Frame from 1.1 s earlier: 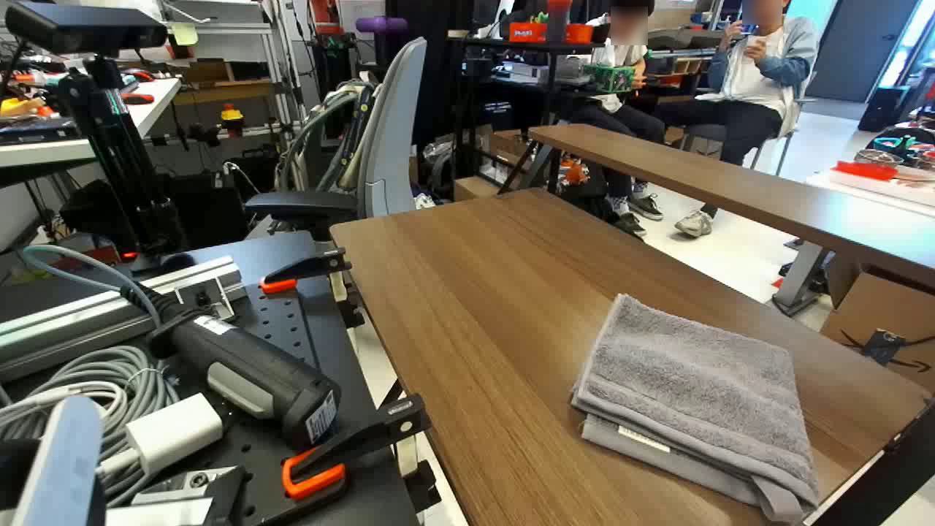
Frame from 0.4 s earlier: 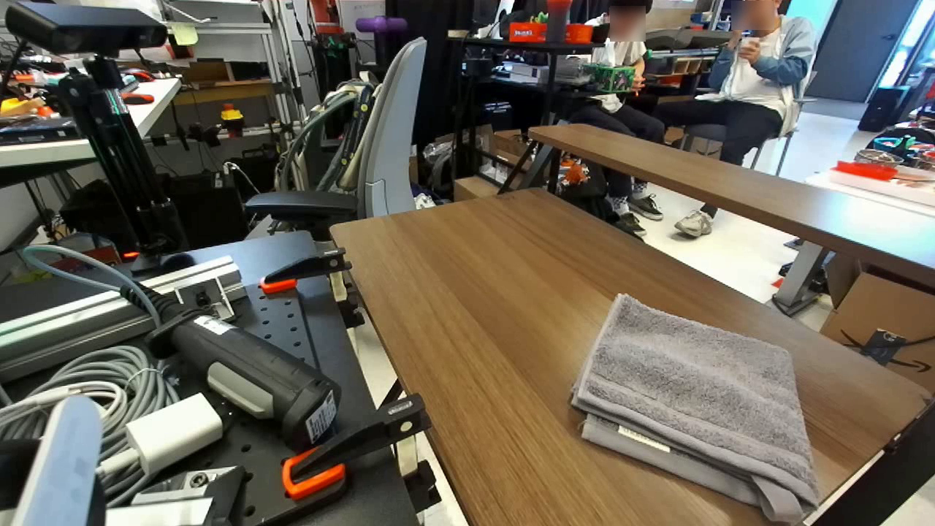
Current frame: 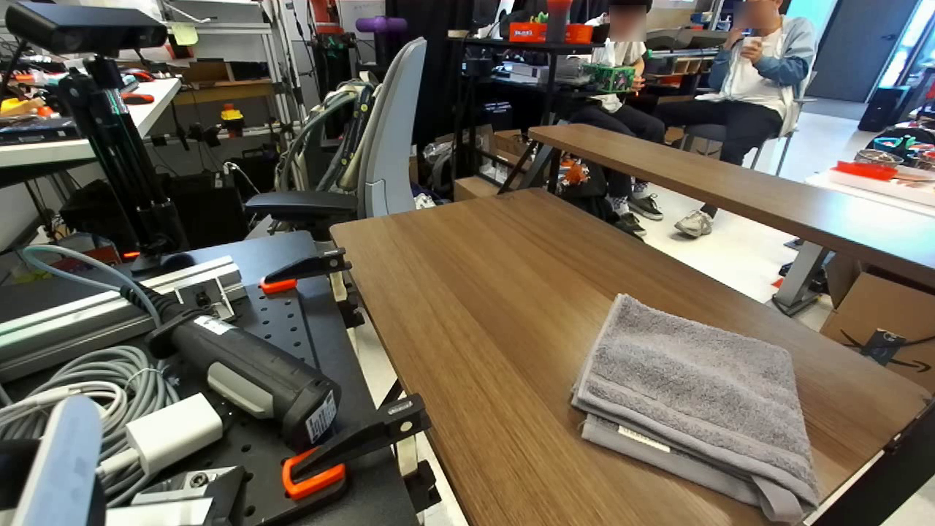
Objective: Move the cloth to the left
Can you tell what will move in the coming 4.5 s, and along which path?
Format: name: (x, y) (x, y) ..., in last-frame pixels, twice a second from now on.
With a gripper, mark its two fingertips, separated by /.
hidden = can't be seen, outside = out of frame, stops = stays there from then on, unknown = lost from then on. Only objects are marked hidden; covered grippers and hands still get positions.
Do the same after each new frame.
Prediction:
folded gray cloth: (698, 399) (698, 399) (698, 399) (698, 399) (698, 399) (698, 399) (698, 399) (618, 375) (537, 352) (462, 330)
robot gripper: outside outside outside outside outside (676, 322)/(744, 391) (654, 361)/(711, 437) (578, 345)/(626, 413) (502, 329)/(540, 389) (431, 314)/(460, 367)

